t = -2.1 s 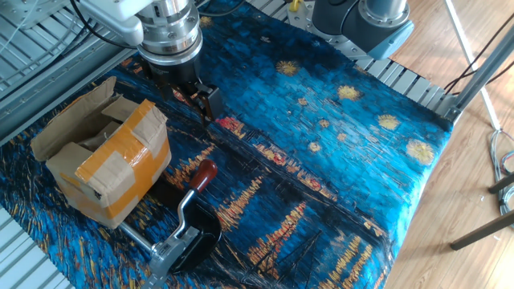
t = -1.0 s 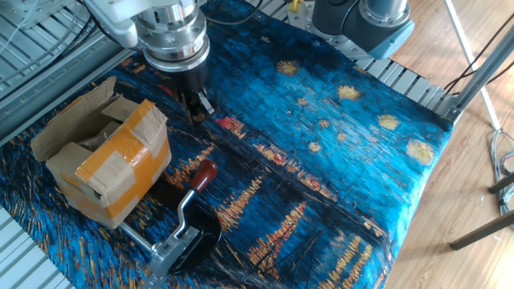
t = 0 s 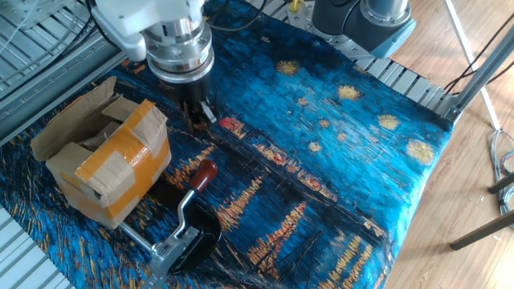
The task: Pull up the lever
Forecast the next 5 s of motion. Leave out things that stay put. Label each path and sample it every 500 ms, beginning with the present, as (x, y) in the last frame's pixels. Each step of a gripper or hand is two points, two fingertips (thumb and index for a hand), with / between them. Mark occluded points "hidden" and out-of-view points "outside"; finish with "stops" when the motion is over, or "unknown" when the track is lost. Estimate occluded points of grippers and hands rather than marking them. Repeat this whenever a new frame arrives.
gripper: (198, 129)/(197, 129) (197, 136)/(197, 135) (204, 142)/(203, 141) (211, 147)/(210, 146) (211, 149)/(210, 148) (207, 151)/(206, 151) (211, 147)/(211, 146) (213, 153)/(210, 151) (204, 173)/(200, 171) (204, 183)/(195, 179) (199, 189)/(190, 185)

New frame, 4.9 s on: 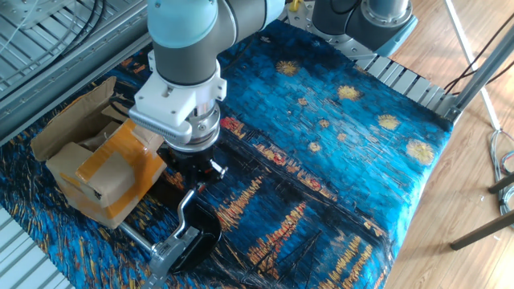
human hand: outside outside outside (145, 287)/(133, 272) (173, 283)/(150, 267) (172, 278)/(150, 271) (167, 282)/(149, 272) (167, 283)/(149, 272) (169, 280)/(149, 272) (170, 279)/(149, 272) (167, 282)/(150, 267)
gripper: (201, 188)/(192, 183) (197, 193)/(185, 188) (197, 195)/(185, 191) (196, 192)/(184, 188) (199, 192)/(188, 188) (196, 202)/(185, 198) (192, 204)/(182, 200) stops

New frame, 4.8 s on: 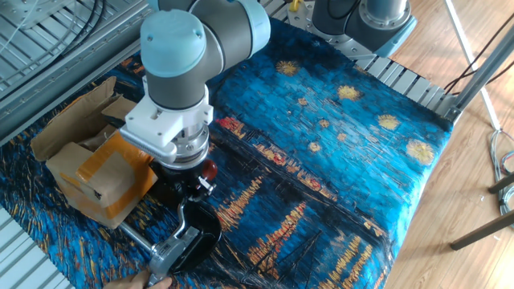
human hand: (170, 279)/(149, 272) (163, 286)/(151, 260) (159, 287)/(154, 254) stops

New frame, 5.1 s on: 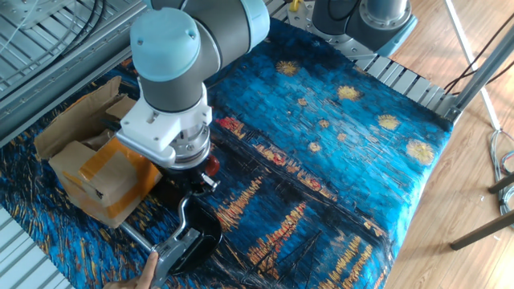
gripper: (196, 197)/(186, 192) (202, 196)/(186, 188) (208, 189)/(191, 180) (213, 181)/(195, 172) (219, 177)/(198, 168) (223, 158)/(203, 150) (226, 145)/(207, 138) (224, 151)/(211, 146) (226, 160)/(213, 154) (225, 168)/(211, 161) (223, 169)/(209, 163)

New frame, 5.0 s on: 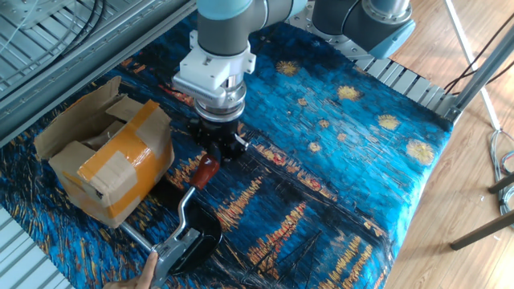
cardboard box with orange tape: (108, 154) (101, 159) (96, 164) (101, 161) (101, 161) (101, 161) (101, 161) (101, 161) (103, 161) (106, 159) (113, 158)
gripper: (223, 169)/(209, 163) (220, 173)/(204, 165) (210, 170)/(194, 163) (219, 164)/(205, 157) (222, 156)/(210, 149) (222, 140)/(210, 134) (216, 140)/(204, 135) (207, 154)/(195, 149) (203, 164)/(189, 158) (206, 163)/(190, 158) (210, 164)/(193, 158)

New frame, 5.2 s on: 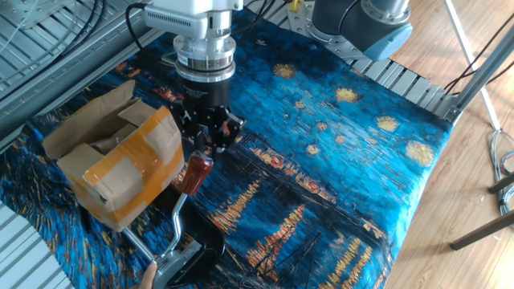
human hand: (157, 287)/(153, 264) (157, 287)/(153, 264) (157, 287)/(153, 264) (157, 287)/(153, 263) (158, 287)/(153, 263) (158, 287)/(154, 262) (154, 287)/(155, 260) (148, 286)/(150, 247) (148, 285)/(149, 246) (148, 267)/(143, 239) (148, 267)/(143, 239)
gripper: (212, 167)/(195, 160) (214, 168)/(195, 161) (211, 167)/(195, 161) (208, 154)/(198, 149) (222, 141)/(214, 136) (218, 152)/(209, 147) (215, 158)/(206, 152) (219, 161)/(209, 156) (224, 157)/(214, 152) (222, 146)/(211, 141) (213, 158)/(203, 152)

